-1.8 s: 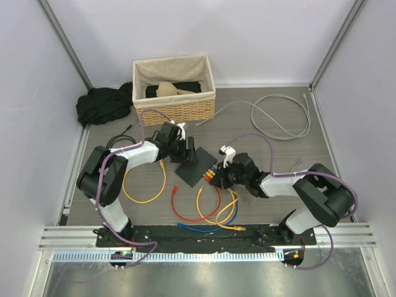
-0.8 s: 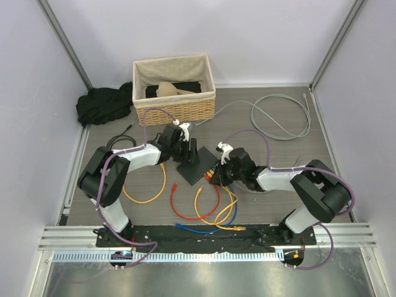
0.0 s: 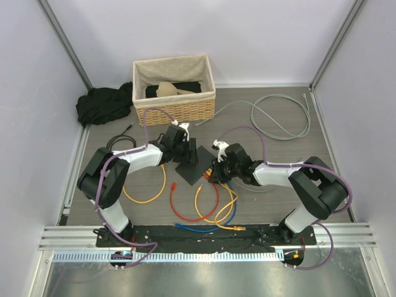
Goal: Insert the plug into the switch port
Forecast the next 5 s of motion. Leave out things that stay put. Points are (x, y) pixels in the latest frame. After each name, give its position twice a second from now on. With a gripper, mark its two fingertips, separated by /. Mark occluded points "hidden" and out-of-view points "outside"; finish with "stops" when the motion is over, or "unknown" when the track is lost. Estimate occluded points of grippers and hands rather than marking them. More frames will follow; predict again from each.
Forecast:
red ethernet cable: (195, 199) (199, 198) (199, 198) (197, 196) (197, 195) (199, 195) (200, 194) (201, 194) (197, 192) (201, 194) (201, 194)
robot's left gripper: (187, 160)/(198, 161) (186, 159)/(197, 158) (186, 159)/(197, 158) (187, 159)/(198, 158) (188, 160)/(199, 159) (191, 160)/(201, 160) (193, 161)/(203, 161) (193, 162)/(203, 164) (189, 159)/(202, 160) (168, 146)/(186, 145) (131, 166)/(148, 161)
robot's right gripper: (209, 180)/(211, 179) (213, 177)/(217, 175) (214, 184)/(218, 181) (212, 180)/(214, 178) (213, 178)/(213, 177) (214, 178)/(214, 178) (216, 176)/(216, 176) (216, 178)/(216, 178) (213, 176)/(214, 176) (209, 171)/(218, 166) (212, 175)/(225, 169)

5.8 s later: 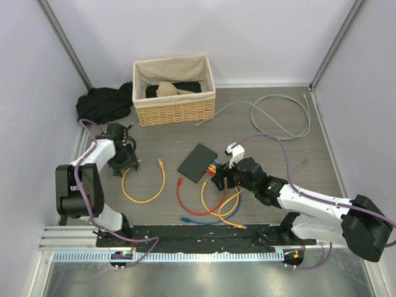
yellow ethernet cable: (144, 184) (145, 184) (149, 178) (159, 167) (163, 167) (165, 164) (172, 155) (188, 161) (204, 166) (216, 170) (216, 171)
robot's left gripper: (122, 175)/(135, 169) (122, 171)/(136, 166) (131, 171)/(136, 170) (137, 170)/(137, 170) (152, 168)/(152, 167) (151, 166)/(151, 166) (136, 146)/(150, 134) (160, 152)/(173, 140) (180, 164)/(193, 153) (191, 164)/(200, 154) (197, 158)/(199, 155)
robot's right gripper: (212, 179)/(225, 172) (211, 179)/(224, 172) (211, 179)/(224, 172) (210, 181)/(222, 173) (181, 179)/(192, 166) (160, 183)/(164, 177) (175, 151)/(175, 151) (208, 166)/(209, 166) (206, 185)/(206, 184) (205, 187)/(206, 186) (206, 189)/(206, 188)

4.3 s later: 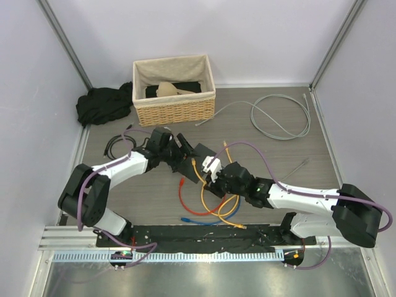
yellow ethernet cable: (215, 170) (216, 171) (216, 172) (219, 177) (220, 180) (220, 181) (221, 184) (225, 183) (253, 130) (252, 160) (227, 172)
robot's left gripper: (188, 165)/(199, 154) (196, 158)/(200, 153) (197, 159)/(198, 157) (202, 160)/(203, 159) (204, 162)/(205, 161) (203, 162)/(204, 161) (202, 163)/(204, 161) (182, 156)/(195, 152) (172, 157)/(186, 152) (172, 160)/(188, 156) (178, 157)/(194, 155)
robot's right gripper: (205, 186)/(205, 186) (206, 189)/(206, 188) (207, 190)/(207, 189) (199, 178)/(209, 171) (201, 170)/(209, 169) (201, 174)/(207, 173) (204, 174)/(205, 174) (218, 178)/(219, 178) (256, 120)/(256, 119) (231, 164)/(231, 163) (211, 178)/(211, 178)

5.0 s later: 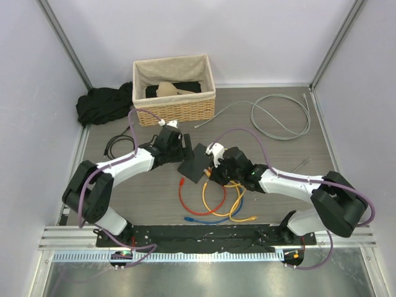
yellow ethernet cable: (227, 173) (230, 169) (230, 168) (230, 168) (230, 167) (230, 167) (230, 166) stops
robot's left gripper: (177, 157)/(193, 155) (183, 161)/(198, 160) (186, 159)/(201, 159) (187, 159)/(201, 160) (189, 158)/(203, 159) (190, 158)/(203, 159) (191, 158)/(203, 160) (193, 157)/(204, 157) (194, 157)/(205, 157) (191, 153)/(205, 154) (158, 142)/(176, 139)
robot's right gripper: (211, 177)/(212, 177) (211, 182)/(212, 182) (212, 179)/(212, 179) (211, 179)/(211, 179) (211, 180)/(211, 179) (211, 179)/(211, 178) (210, 178)/(210, 178) (211, 176)/(211, 176) (212, 175)/(212, 174) (210, 175)/(212, 173) (207, 174)/(218, 165)

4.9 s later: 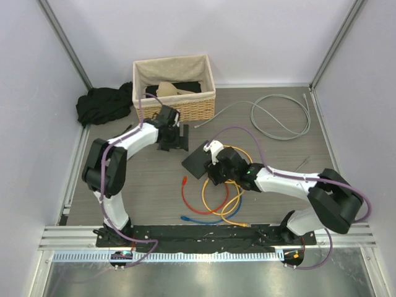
coiled black cable: (120, 145) (120, 145) (123, 147) (142, 183) (150, 174) (192, 175) (224, 181) (221, 193) stops
robot's left gripper: (169, 149)/(187, 149) (129, 143)/(145, 136) (137, 145)/(142, 143) (156, 181)/(157, 180) (165, 168)/(165, 168) (197, 164)/(198, 164) (223, 191)/(224, 192) (209, 187)/(219, 205) (182, 175)/(199, 180) (177, 172)/(194, 173) (177, 175)/(193, 175)
robot's right gripper: (209, 176)/(217, 169) (207, 172)/(221, 162) (209, 174)/(223, 164) (210, 176)/(223, 166) (211, 175)/(225, 166) (224, 147)/(243, 142) (242, 150)/(262, 149) (232, 166)/(246, 164) (222, 178)/(228, 175) (207, 176)/(213, 171) (203, 180)/(208, 174)

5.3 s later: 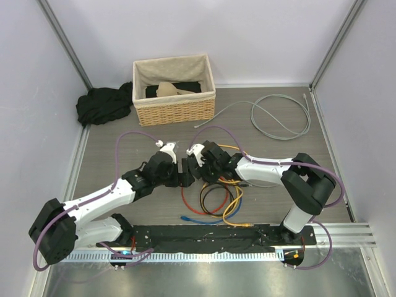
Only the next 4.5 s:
coiled black cable: (218, 198) (210, 198) (205, 197) (205, 197) (205, 197) (204, 197) (203, 197) (203, 197) (202, 197) (207, 195)
robot's left gripper: (177, 177)/(193, 178) (184, 170)/(199, 168) (197, 169)/(206, 164) (204, 171)/(207, 168) (207, 170)/(207, 170) (204, 170)/(204, 169) (202, 171)/(202, 171) (200, 172)/(201, 171) (197, 172)/(200, 169) (184, 162)/(198, 155)
robot's right gripper: (204, 180)/(206, 178) (206, 177)/(207, 176) (204, 174)/(205, 173) (205, 173)/(207, 172) (205, 175)/(210, 172) (201, 182)/(214, 172) (203, 185)/(209, 178) (203, 179)/(204, 179) (203, 178)/(203, 178) (215, 178)/(216, 177)

